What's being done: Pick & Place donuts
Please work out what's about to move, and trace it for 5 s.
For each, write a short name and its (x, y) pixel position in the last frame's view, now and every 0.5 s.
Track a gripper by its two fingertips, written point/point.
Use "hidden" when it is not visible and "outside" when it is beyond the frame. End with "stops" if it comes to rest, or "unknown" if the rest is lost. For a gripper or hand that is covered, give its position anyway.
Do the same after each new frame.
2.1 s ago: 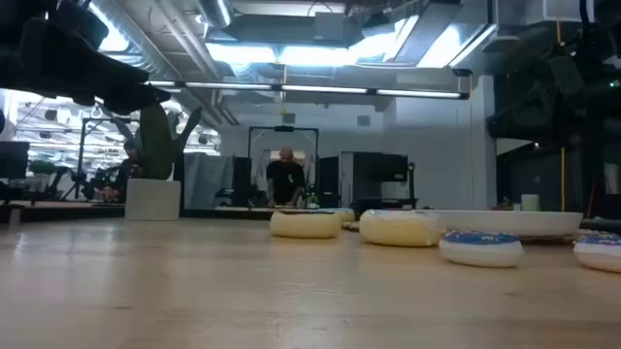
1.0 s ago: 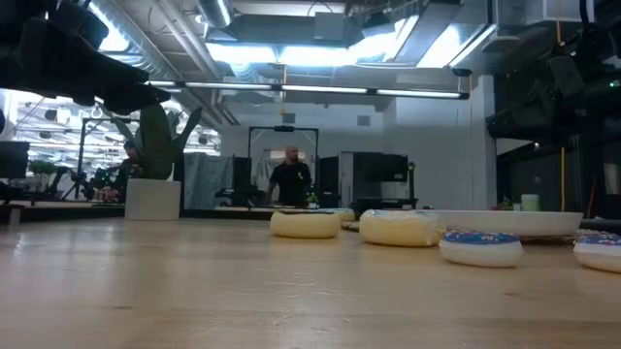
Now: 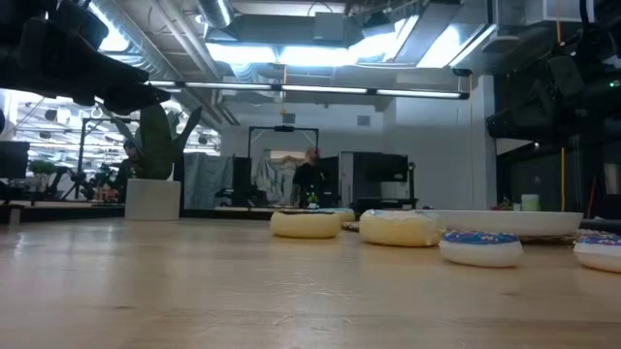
robot's right gripper: (486, 129)/(488, 135) (486, 129)/(488, 135) (486, 129)/(488, 135) (482, 108)/(484, 118) (469, 27)/(469, 51) outside outside/(384, 1) (343, 1)/(355, 11) (347, 1)/(358, 10) (353, 44)/(362, 50) (338, 88)/(346, 92)

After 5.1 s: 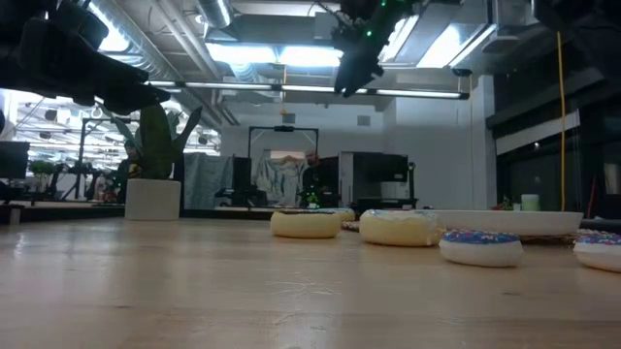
yellow donut with light blue icing: (334, 217) (334, 217) (334, 217) (334, 217) (334, 217) (334, 217) (334, 217) (335, 216) (334, 210) (333, 203) (331, 190)
robot's right gripper: (336, 94)/(344, 98) (325, 124)/(337, 128) (311, 145)/(328, 150) (309, 172)/(328, 175) (312, 200)/(331, 200) (314, 214)/(333, 213) (321, 215)/(334, 214) (328, 215)/(331, 214) (331, 210)/(333, 209) (331, 198)/(332, 198) (328, 190)/(329, 190)

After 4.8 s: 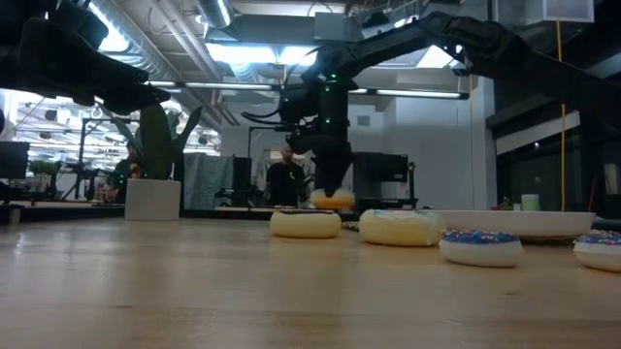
yellow donut with light blue icing: (332, 199) (330, 176) (332, 148) (341, 111) (366, 90) (417, 93) (475, 101) (506, 115) (525, 137) (528, 162) (526, 188)
robot's right gripper: (331, 197)/(332, 197) (328, 174)/(329, 174) (333, 143)/(334, 143) (344, 104)/(344, 105) (366, 82)/(366, 83) (429, 81)/(429, 83) (484, 97)/(484, 98) (505, 113)/(505, 114) (522, 134)/(523, 135) (524, 164)/(525, 165) (518, 189)/(520, 189)

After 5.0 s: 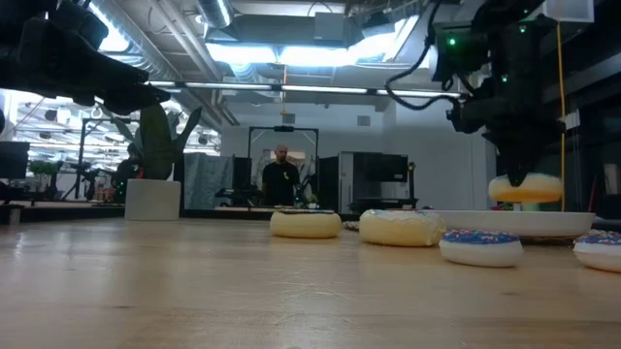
yellow donut with light blue icing: (526, 188) (529, 210) (528, 211) (529, 214) stops
robot's right gripper: (518, 189)/(520, 189) (521, 211)/(522, 211) (520, 212)/(523, 212) (517, 212)/(529, 212) (516, 212)/(529, 212) (501, 202)/(515, 203) (500, 179)/(512, 182) (512, 145)/(520, 151) (498, 83)/(501, 97) (492, 31)/(491, 52) outside/(479, 9)

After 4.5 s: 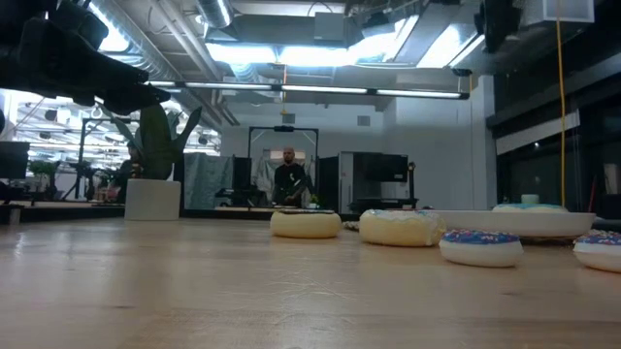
robot's right gripper: (492, 31)/(491, 52) outside/(479, 9) outside/(432, 8) outside/(376, 20) (334, 22)/(345, 45) (312, 70)/(327, 88) (298, 118)/(313, 129) (287, 152)/(308, 159) (283, 181)/(308, 184) (285, 215)/(309, 216) (286, 220)/(306, 221)

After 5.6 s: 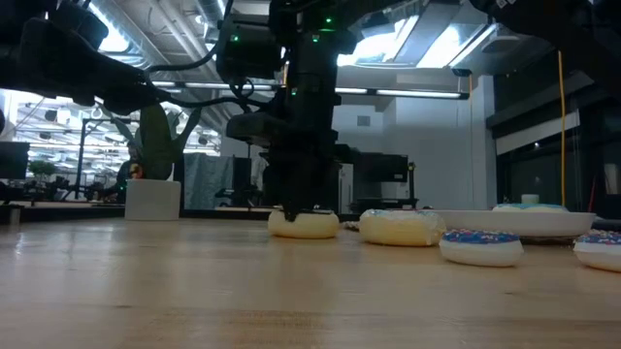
yellow donut with chocolate icing: (304, 224) (304, 223) (311, 187) (321, 149) (323, 142) (343, 142) (377, 157) (412, 171) (447, 185) (453, 199) (458, 209)
robot's right gripper: (293, 221)/(301, 221) (297, 218)/(302, 218) (295, 170)/(299, 171) (319, 140)/(323, 141) (318, 134)/(322, 136) (339, 135)/(343, 136) (389, 140)/(392, 141) (430, 172)/(434, 171) (437, 183)/(441, 182) (446, 200)/(450, 199) (444, 206)/(449, 206)

